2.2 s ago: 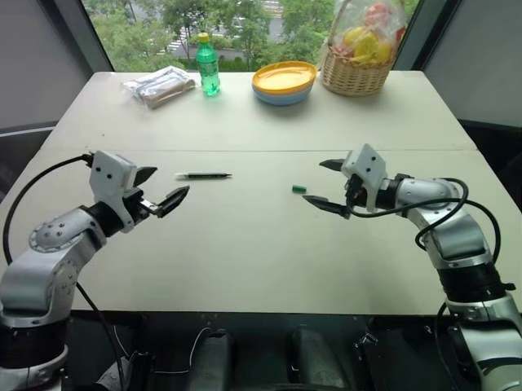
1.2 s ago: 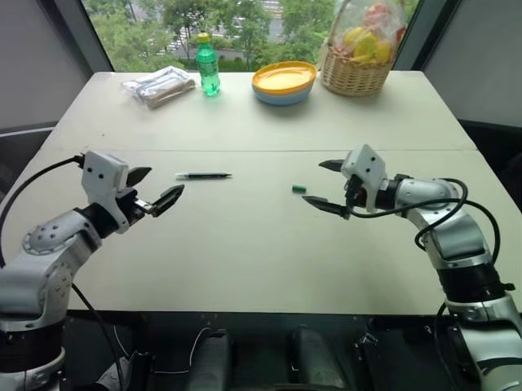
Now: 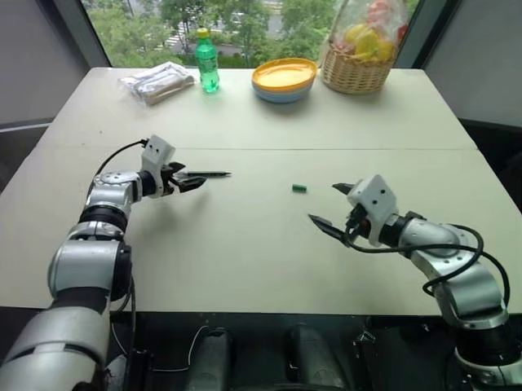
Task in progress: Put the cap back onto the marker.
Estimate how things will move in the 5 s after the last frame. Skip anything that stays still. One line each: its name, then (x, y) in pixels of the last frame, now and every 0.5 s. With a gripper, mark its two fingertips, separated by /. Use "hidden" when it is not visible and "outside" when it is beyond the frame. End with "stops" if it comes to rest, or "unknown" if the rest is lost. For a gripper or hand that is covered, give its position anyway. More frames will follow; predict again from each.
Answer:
black marker pen: (204, 175) (204, 176) (203, 177) (207, 180) (210, 182) (213, 187) (215, 193) (206, 199) (196, 207) stops
left gripper: (186, 165)/(206, 178) (192, 169)/(205, 179) (198, 174)/(201, 179) (203, 178)/(205, 182) (207, 181)/(209, 186) (209, 186)/(211, 190) (209, 193)/(210, 197) (200, 198)/(201, 203) (191, 205)/(192, 210) stops
right gripper: (332, 186)/(308, 214) (338, 184)/(311, 212) (342, 181)/(314, 209) (341, 183)/(314, 211) (335, 187)/(310, 216) (326, 188)/(303, 217) (311, 181)/(290, 208) (295, 172)/(278, 196) (298, 171)/(283, 195) (305, 173)/(291, 195) (303, 180)/(295, 194)

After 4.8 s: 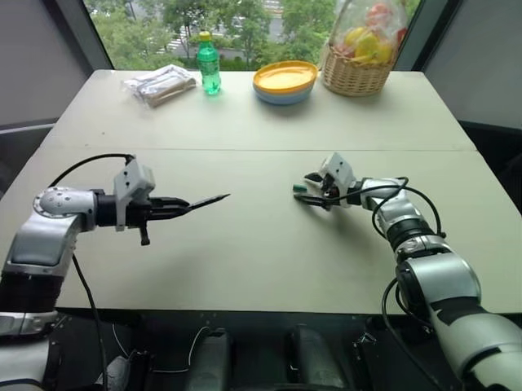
black marker pen: (197, 205) (195, 205) (210, 195) (212, 195) (213, 196) (215, 195) (217, 195) stops
small green marker cap: (299, 189) (299, 189) (286, 193) (277, 194) (271, 195) (264, 195) (261, 195) (259, 195) (256, 197) (252, 199) (251, 197)
left gripper: (190, 204)/(191, 209) (188, 204)/(189, 209) (204, 193)/(204, 198) (206, 192)/(206, 197) (208, 193)/(208, 198) (210, 193)/(211, 198) stops
right gripper: (304, 177)/(293, 195) (300, 186)/(298, 191) (287, 190)/(285, 195) (278, 190)/(276, 196) (271, 191)/(270, 197) (266, 191)/(264, 198) (263, 191)/(260, 197) (261, 191)/(259, 197) (258, 193)/(256, 199) (254, 196)/(252, 202) (252, 193)/(250, 200)

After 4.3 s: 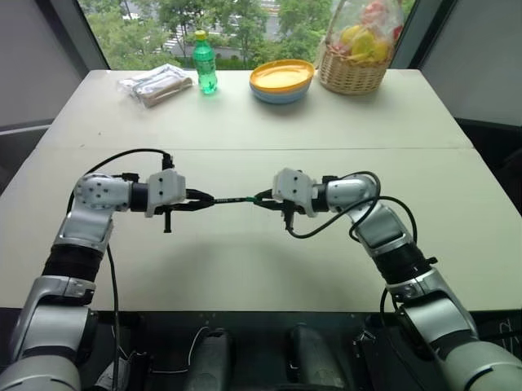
black marker pen: (220, 201) (220, 198) (219, 195) (195, 211) (215, 201) (235, 191) (308, 170) (360, 188) (386, 201) (403, 201) (409, 199)
small green marker cap: (252, 200) (251, 198) (251, 195) (230, 208) (249, 201) (268, 195) (334, 188) (376, 210) (396, 222) (413, 223) (419, 220)
left gripper: (214, 198)/(214, 204) (214, 195)/(214, 201) (213, 193)/(213, 198) (229, 182)/(229, 186) (219, 177)/(220, 180) (210, 171)/(210, 174) (191, 176)/(193, 178) (205, 184)/(207, 187) (218, 189)/(220, 193) (229, 187)/(230, 190) (237, 175)/(239, 179)
right gripper: (254, 196)/(253, 203) (252, 194)/(251, 201) (250, 192)/(249, 198) (228, 204)/(228, 211) (247, 198)/(246, 204) (266, 191)/(264, 197) (334, 185)/(330, 190) (378, 206)/(372, 210) (399, 219)/(390, 222) (419, 206)/(391, 215) (427, 184)/(387, 202)

